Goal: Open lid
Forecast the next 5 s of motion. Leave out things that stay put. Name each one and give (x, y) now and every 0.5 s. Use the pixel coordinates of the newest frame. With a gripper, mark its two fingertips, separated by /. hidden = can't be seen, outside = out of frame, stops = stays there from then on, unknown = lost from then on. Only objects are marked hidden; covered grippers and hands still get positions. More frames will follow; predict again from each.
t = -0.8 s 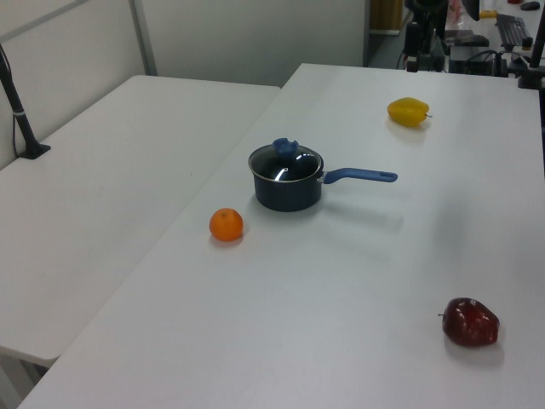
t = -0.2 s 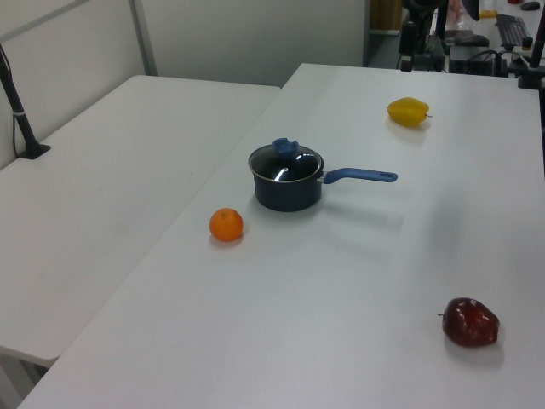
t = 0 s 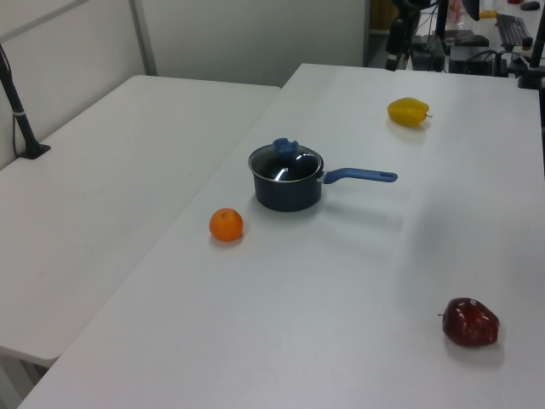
glass lid with blue knob: (286, 161) (286, 161) (286, 161) (286, 161) (286, 161) (286, 161) (284, 157) (293, 141) (351, 129) (377, 155) (384, 166)
gripper: (402, 54)/(391, 70) (340, 85)/(329, 101) (306, 120)/(293, 135) (298, 133)/(286, 150) (293, 138)/(282, 152) (292, 141)/(283, 155) (290, 141)/(283, 153) (294, 124)/(285, 134) (356, 111)/(346, 121) (387, 138)/(378, 149) (387, 149)/(378, 160)

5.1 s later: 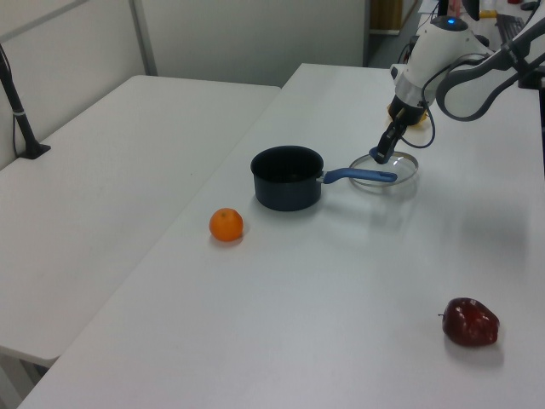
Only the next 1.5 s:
gripper: (388, 150)/(378, 161) (397, 154)/(385, 168) (402, 122)/(387, 139) (403, 75)/(388, 93)

